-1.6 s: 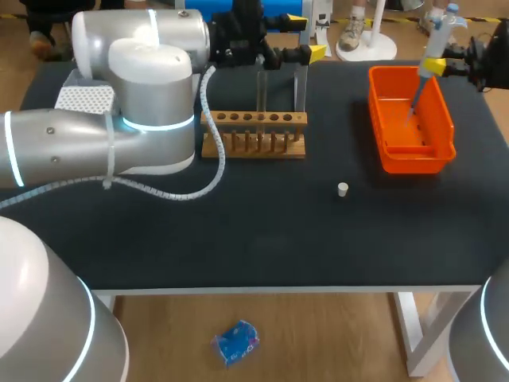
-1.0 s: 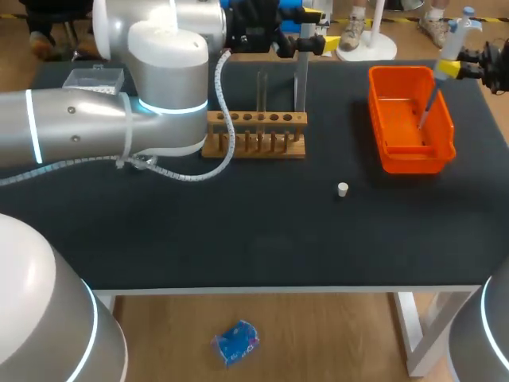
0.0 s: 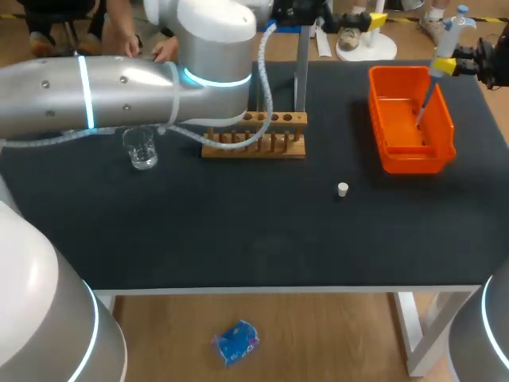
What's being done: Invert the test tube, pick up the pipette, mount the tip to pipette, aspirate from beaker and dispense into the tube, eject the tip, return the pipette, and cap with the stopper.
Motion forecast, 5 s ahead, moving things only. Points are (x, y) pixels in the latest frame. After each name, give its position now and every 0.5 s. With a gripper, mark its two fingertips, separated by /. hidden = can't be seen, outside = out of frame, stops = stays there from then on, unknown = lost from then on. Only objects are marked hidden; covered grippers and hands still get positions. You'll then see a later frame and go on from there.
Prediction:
robot's left gripper: outside/(385, 17) outside/(401, 13) outside/(406, 14) outside/(427, 8) (437, 2)/(437, 2) (444, 9)/(444, 9) (449, 10)/(449, 11) (451, 12)/(451, 12) (452, 16)/(452, 16) (452, 18)/(452, 18) (451, 20)/(451, 20)

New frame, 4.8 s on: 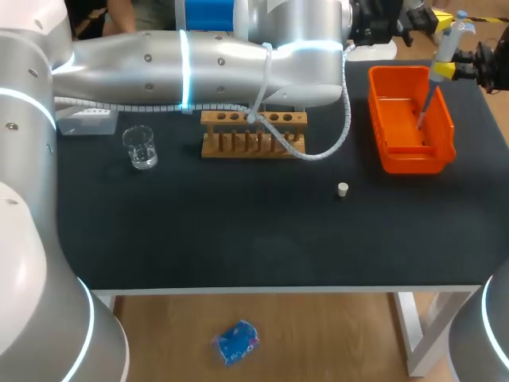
grey and blue pipette: (443, 58) (443, 57) (444, 56) (444, 54) (444, 53) (444, 53) (437, 53) (413, 58) (377, 74) (377, 74) (350, 90)
robot's left gripper: (452, 19)/(452, 19) (450, 22)/(451, 22) (450, 24)/(450, 24) (454, 5)/(454, 5) outside outside/(422, 6) outside/(418, 7) (364, 10)/(383, 38) (308, 38)/(329, 66) (296, 42)/(317, 71) (273, 51)/(293, 78)
robot's right gripper: (431, 64)/(430, 57) (431, 65)/(430, 58) (431, 65)/(430, 58) (431, 61)/(430, 53) (431, 61)/(430, 53) (431, 61)/(430, 53) (429, 58)/(428, 51) (397, 65)/(395, 56) (364, 87)/(360, 77) (364, 86)/(360, 77) (338, 103)/(334, 95)

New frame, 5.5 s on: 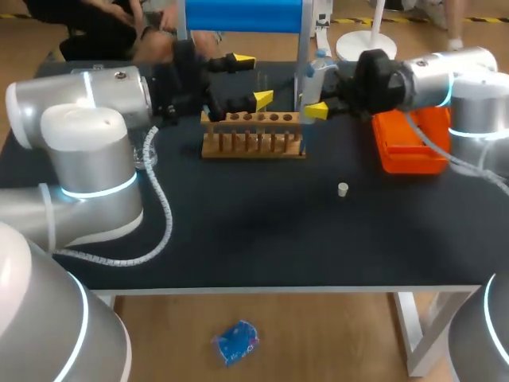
grey and blue pipette: (313, 97) (293, 95) (278, 92) (270, 90) (268, 90) (268, 90) (268, 91) (266, 89) (251, 75) (227, 52) (214, 30)
robot's left gripper: (256, 62)/(272, 91) (260, 65)/(274, 94) (266, 65)/(279, 94) (268, 65)/(281, 93) (270, 69)/(279, 89) (273, 75)/(278, 85) (273, 76)/(277, 84) (274, 75)/(277, 83) (255, 60)/(260, 67) (225, 34)/(233, 39) (208, 15)/(217, 17)
robot's right gripper: (301, 110)/(296, 102) (284, 109)/(279, 101) (265, 106)/(259, 99) (261, 104)/(255, 96) (259, 105)/(253, 98) (259, 106)/(253, 98) (259, 106)/(253, 99) (264, 108)/(251, 94) (281, 106)/(263, 81) (299, 82)/(289, 56) (294, 55)/(298, 31)

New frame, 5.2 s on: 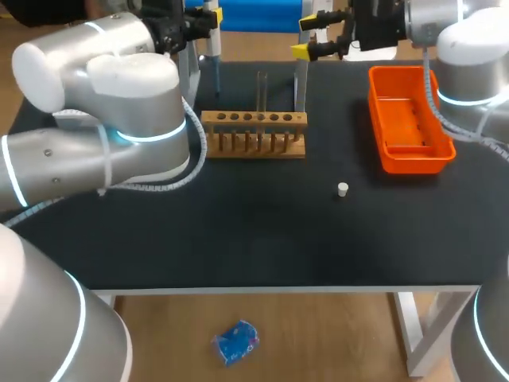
robot's left gripper: (210, 10)/(219, 12) (212, 8)/(221, 10) (204, 11)/(214, 12) (202, 10)/(212, 10) (199, 8)/(209, 9) (198, 10)/(208, 10) (197, 5)/(207, 6) (197, 7)/(208, 8) (199, 10)/(209, 11) (199, 14)/(209, 15) (201, 17)/(211, 18)
robot's right gripper: (289, 50)/(296, 27) (289, 50)/(299, 27) (272, 50)/(288, 29) (262, 45)/(282, 27) (249, 42)/(271, 26) stops

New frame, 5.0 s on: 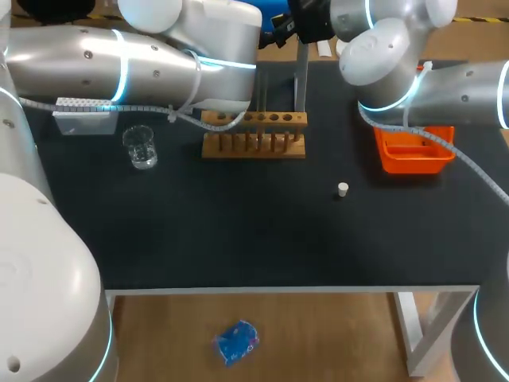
robot's left gripper: (201, 17)/(211, 18) (196, 18)/(217, 19) (196, 12)/(232, 16) (204, 19)/(237, 31) (215, 27)/(239, 49) (217, 28)/(236, 50) (228, 44)/(235, 70) (242, 54)/(244, 77) stops
robot's right gripper: (247, 40)/(269, 24) (247, 40)/(269, 24) (247, 40)/(269, 24) (252, 42)/(267, 21) (280, 60)/(291, 35) (289, 62)/(299, 36) (313, 88)/(322, 59) (335, 132)/(345, 101) (347, 154)/(355, 121) (346, 164)/(353, 133) (356, 185)/(366, 159)

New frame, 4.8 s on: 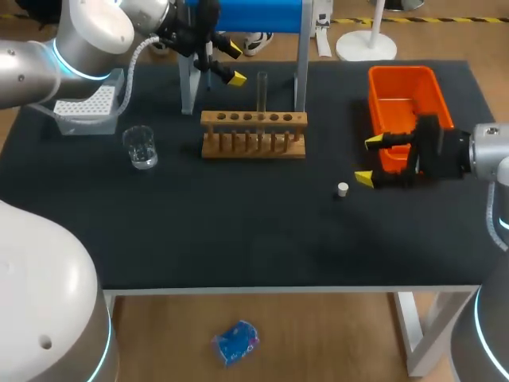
small white stopper: (343, 189) (343, 189) (343, 189) (343, 189) (343, 189) (343, 189) (343, 189) (343, 189) (343, 189) (342, 185) (341, 162)
robot's right gripper: (354, 175)/(362, 147) (352, 193)/(362, 170) (343, 199)/(352, 181) (340, 198)/(349, 182) (338, 195)/(346, 182) (335, 192)/(342, 181) (333, 191)/(340, 181) (335, 192)/(341, 183) (337, 190)/(340, 185) (337, 188)/(340, 184) (335, 165)/(337, 160)

